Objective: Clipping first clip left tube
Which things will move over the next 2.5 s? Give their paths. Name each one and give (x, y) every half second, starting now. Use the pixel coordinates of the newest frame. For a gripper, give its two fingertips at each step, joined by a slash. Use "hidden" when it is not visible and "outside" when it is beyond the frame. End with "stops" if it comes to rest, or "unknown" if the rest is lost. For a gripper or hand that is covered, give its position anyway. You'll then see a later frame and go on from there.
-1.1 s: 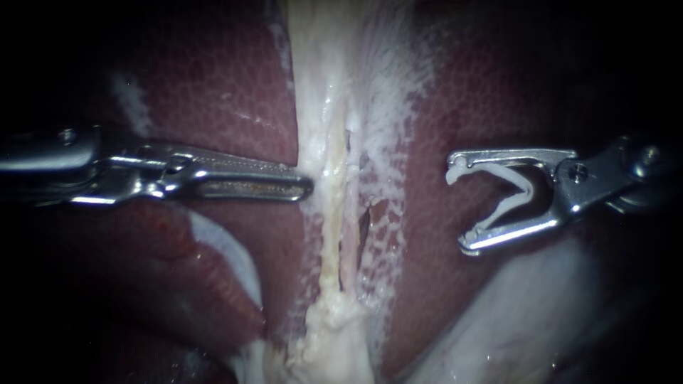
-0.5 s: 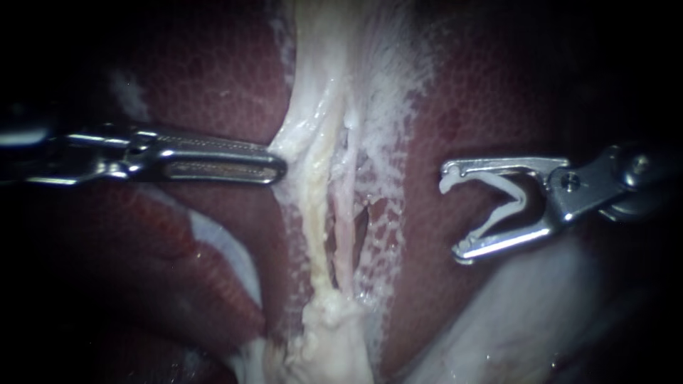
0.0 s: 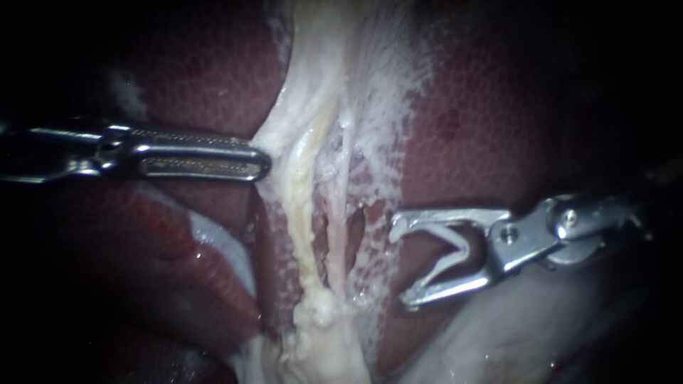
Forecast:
white surgical clip: (431, 257) (382, 279) (350, 287) (328, 298) (314, 303) (307, 294)
right gripper: (393, 219)/(403, 307) (348, 248)/(355, 326) (317, 256)/(320, 331) (295, 269)/(299, 343) (277, 283)/(285, 343) (269, 290)/(269, 317)

